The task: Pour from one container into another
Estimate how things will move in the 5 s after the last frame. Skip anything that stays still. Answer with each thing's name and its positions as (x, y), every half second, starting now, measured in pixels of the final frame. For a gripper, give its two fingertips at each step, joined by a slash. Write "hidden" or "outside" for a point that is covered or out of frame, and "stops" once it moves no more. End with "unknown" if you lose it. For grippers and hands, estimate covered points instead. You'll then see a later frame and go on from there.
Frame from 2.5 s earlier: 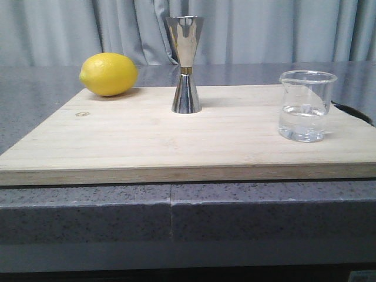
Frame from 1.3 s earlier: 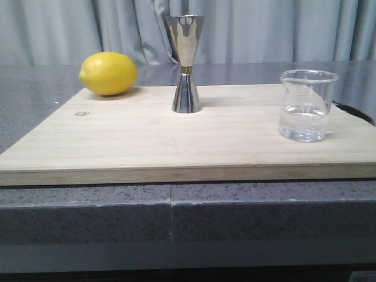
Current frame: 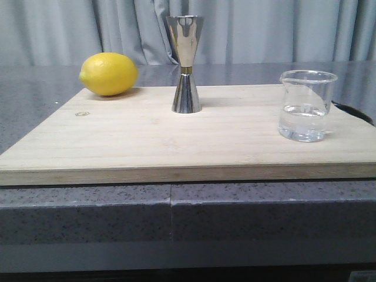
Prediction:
yellow lemon: (109, 74) (109, 74) (109, 74) (109, 74) (109, 74) (109, 74) (109, 74) (109, 74) (110, 74) (125, 71) (122, 72)
robot's left gripper: outside outside outside outside outside (20, 4)/outside (74, 24)/(82, 22) (88, 41)/(97, 42) (128, 63)/(139, 67) (192, 59)/(204, 66) (204, 64)/(212, 70)

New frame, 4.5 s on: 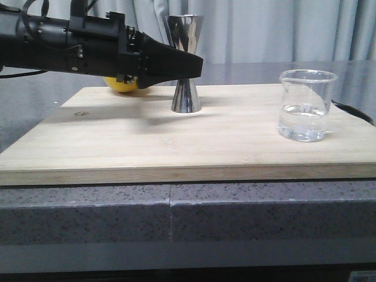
steel jigger: (186, 63) (186, 63) (186, 63) (185, 58) (185, 53) (185, 47) (184, 31) stops
robot's left gripper: (192, 59)/(204, 66) (204, 64)/(212, 70) (207, 54)/(213, 57) (207, 51)/(213, 53) (207, 41)/(213, 42) (207, 30)/(213, 32) (207, 10)/(213, 11) stops

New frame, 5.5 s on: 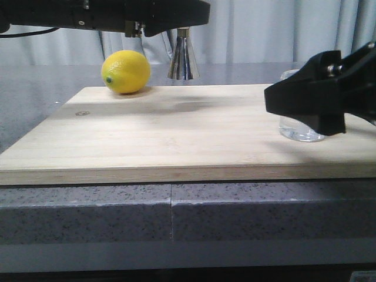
robot's right gripper: (335, 91)/outside (318, 107)/(360, 98) (325, 107)/(355, 101) (322, 61)/(349, 59) outside outside outside outside outside outside outside

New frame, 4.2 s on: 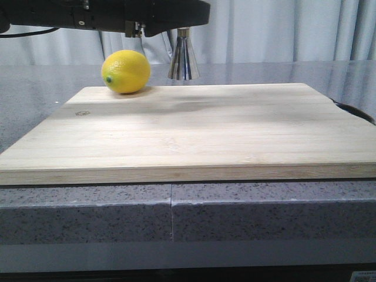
robot's right gripper: outside outside outside outside outside outside outside outside outside outside (346, 25)/(369, 22)

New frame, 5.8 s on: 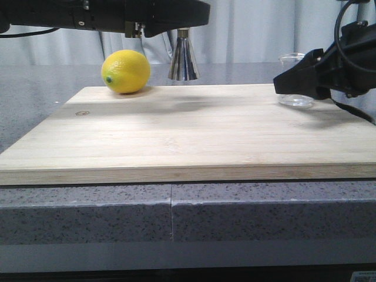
steel jigger: (183, 31) (183, 31) (183, 31) (183, 31) (183, 31) (183, 31) (183, 31) (183, 31) (183, 31) (183, 32) (184, 42)
robot's right gripper: (322, 82)/(339, 77) (319, 86)/(340, 80) (352, 61)/outside outside (364, 22)/outside outside outside outside stops

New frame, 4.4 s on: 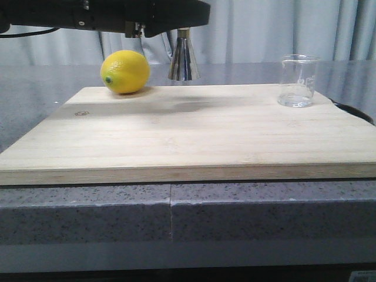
steel jigger: (183, 31) (184, 40) (184, 49) (186, 63) stops
robot's left gripper: (207, 10)/(213, 12) (207, 10)/(213, 12) (207, 33)/(213, 35) (207, 56)/(213, 58) (206, 57)/(215, 60) (201, 54)/(212, 58) (138, 23)/(152, 30) outside outside stops

